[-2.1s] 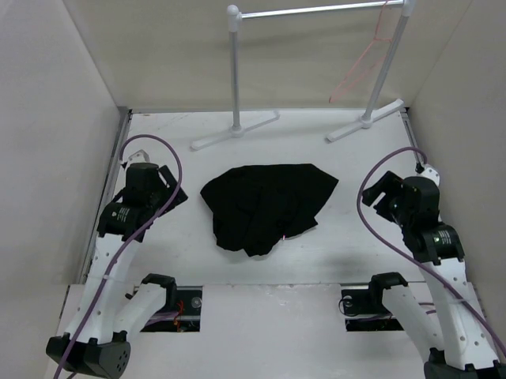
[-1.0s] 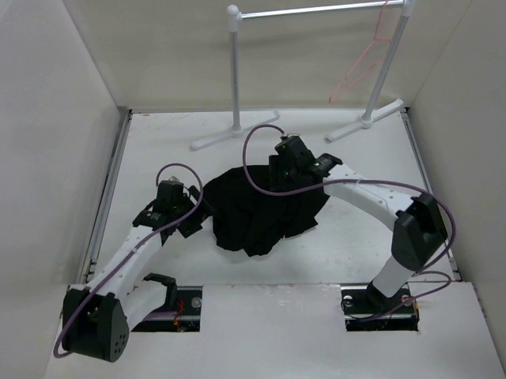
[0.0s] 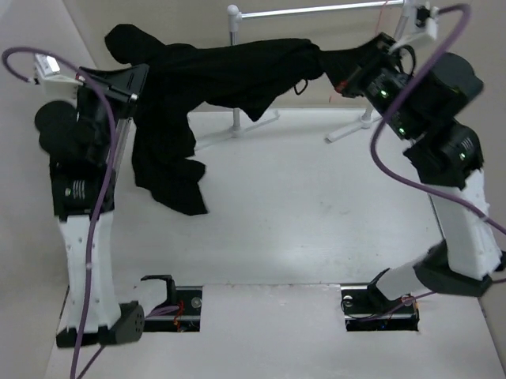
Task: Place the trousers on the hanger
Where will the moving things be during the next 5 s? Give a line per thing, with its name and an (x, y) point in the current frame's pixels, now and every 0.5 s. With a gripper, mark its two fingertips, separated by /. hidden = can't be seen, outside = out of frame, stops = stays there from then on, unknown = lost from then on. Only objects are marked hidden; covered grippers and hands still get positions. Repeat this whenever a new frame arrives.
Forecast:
black trousers: (201, 95) (241, 176) (264, 189) (263, 188) (258, 193) (252, 211) (252, 228) (252, 228) (252, 228) (260, 222) (281, 206)
robot's left gripper: (145, 68)/(147, 65) (181, 197)/(193, 182) (163, 223)/(175, 208) (166, 218)/(175, 205) (147, 154)/(148, 152) (147, 205)/(149, 202) (127, 218)/(139, 203) (164, 187)/(180, 174) (172, 211)/(186, 198) (177, 209)/(180, 207) (180, 170)/(182, 167)
robot's right gripper: (319, 51)/(319, 51) (362, 190)/(368, 196) (362, 203)/(375, 217) (356, 204)/(364, 213) (375, 155)/(375, 155) (363, 233)/(367, 237) (359, 216)/(359, 216) (368, 193)/(384, 205) (335, 190)/(348, 198) (339, 190)/(339, 190) (368, 155)/(368, 155)

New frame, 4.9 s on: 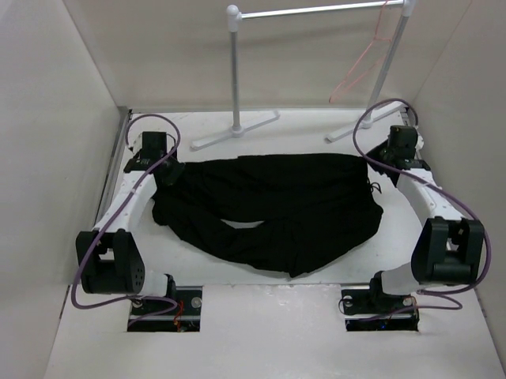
black trousers: (279, 208) (285, 201) (282, 201) (274, 201) (269, 201) (269, 201) (266, 200) (260, 200) (266, 201) stops
robot's left gripper: (180, 174)/(182, 172) (154, 188)/(165, 172) (171, 174)/(173, 171) (146, 200)/(150, 192) (142, 213)/(154, 197) (158, 179)/(169, 165) (164, 168)/(165, 166) (195, 113)/(201, 109) (165, 157)/(177, 147) (172, 171)/(182, 162) (175, 164)/(181, 158)
robot's right gripper: (366, 157)/(366, 157) (363, 149)/(371, 162) (326, 181)/(337, 191) (316, 198)/(328, 207) (317, 206)/(319, 207) (309, 205)/(316, 208) (304, 209)/(312, 212) (302, 208)/(313, 214) (301, 205)/(312, 210) (294, 207)/(296, 208) (294, 208)/(300, 210)

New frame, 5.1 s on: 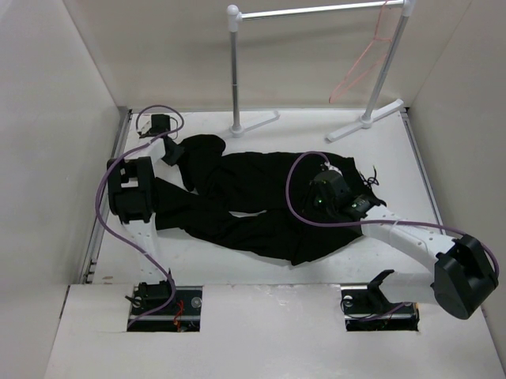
black trousers: (266, 201) (263, 200) (260, 199) (260, 199) (264, 198) (280, 192) stops
robot's left gripper: (177, 162)/(180, 159) (147, 149)/(148, 148) (115, 135)/(128, 126) (172, 179)/(184, 170) (176, 210)/(186, 201) (165, 228)/(175, 217) (149, 207)/(156, 194) (148, 173)/(151, 163) (145, 166)/(145, 165) (124, 154)/(128, 149) (122, 190)/(129, 179)
robot's right gripper: (294, 208)/(300, 210) (301, 202)/(312, 206) (331, 187)/(339, 192) (360, 152)/(369, 163) (354, 164)/(354, 164) (394, 149)/(401, 160) (341, 168)/(341, 168) (301, 211)/(306, 213) (303, 212)/(315, 218) (312, 211)/(325, 218) (318, 209)/(322, 211)

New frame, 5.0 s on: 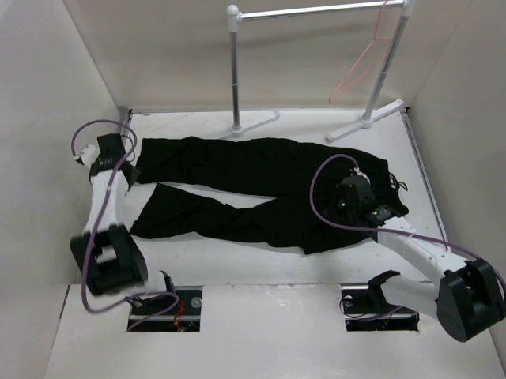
black trousers: (277, 192) (277, 192) (277, 192) (275, 192) (266, 196) stops
robot's left gripper: (123, 192)/(130, 181) (146, 252)/(154, 238) (146, 231)/(147, 229) (121, 210)/(121, 208) (122, 196)/(123, 195) (121, 193)/(129, 181) (139, 255)/(144, 243) (124, 225)/(125, 224) (134, 252)/(134, 250) (134, 237)/(135, 235) (135, 235)/(136, 233)
robot's right gripper: (319, 209)/(321, 210) (319, 205)/(328, 209) (320, 210)/(329, 215) (322, 212)/(332, 217) (323, 211)/(336, 219) (331, 207)/(340, 212) (328, 212)/(337, 217) (348, 209)/(360, 220) (372, 220)/(379, 231) (376, 227)/(383, 239) (373, 230)/(374, 231)

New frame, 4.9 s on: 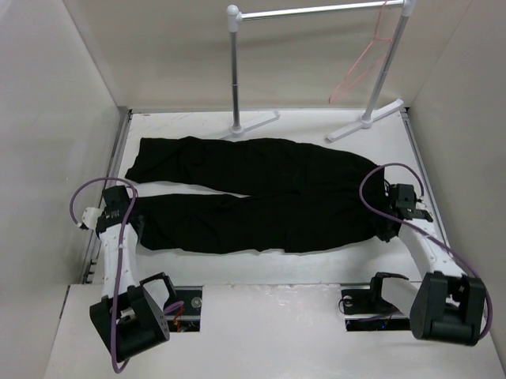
black trousers: (264, 197) (263, 188) (252, 184) (261, 174) (265, 170) (265, 170) (265, 170) (264, 181) (262, 203) (266, 206) (266, 207)
robot's left gripper: (136, 235)/(136, 233) (106, 230)/(107, 228) (105, 196)/(106, 194) (130, 124)/(132, 122) (134, 148)/(144, 137) (147, 194)/(155, 175) (151, 173)/(154, 167) (133, 187)/(134, 185) (128, 234)/(134, 221) (136, 196)/(145, 181) (141, 217)/(147, 203)
robot's right gripper: (374, 229)/(376, 233) (387, 217)/(387, 217) (387, 210)/(387, 210) (376, 153)/(377, 154) (366, 152)/(373, 161) (366, 187)/(373, 200) (368, 191)/(368, 191) (375, 192)/(375, 192) (379, 216)/(381, 225) (385, 199)/(393, 217) (382, 209)/(390, 229)

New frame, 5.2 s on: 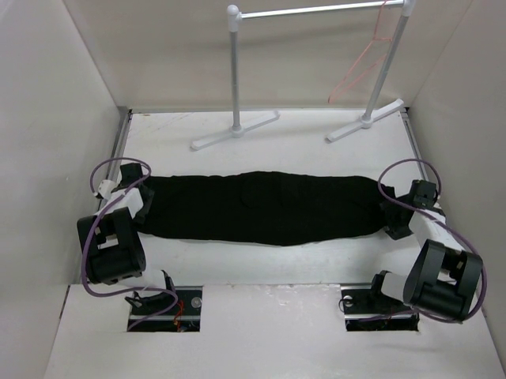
black trousers: (266, 207) (270, 207) (322, 202) (286, 205) (246, 212) (237, 216) stops
robot's left gripper: (140, 217)/(145, 203) (150, 206)/(156, 191) (208, 202)/(221, 190) (159, 200)/(168, 182) (143, 225)/(149, 206) (190, 206)/(202, 195) (182, 224)/(192, 211) (191, 208)/(200, 197) (203, 211)/(213, 202) (190, 226)/(200, 216) (182, 232)/(193, 221)
robot's right gripper: (380, 212)/(387, 230) (396, 200)/(397, 202) (420, 140)/(422, 142) (282, 142)/(285, 142) (188, 220)/(207, 215) (291, 192)/(292, 192) (299, 232)/(299, 232) (290, 204)/(291, 205) (277, 234)/(280, 235) (267, 174)/(267, 174) (264, 168)/(272, 173)

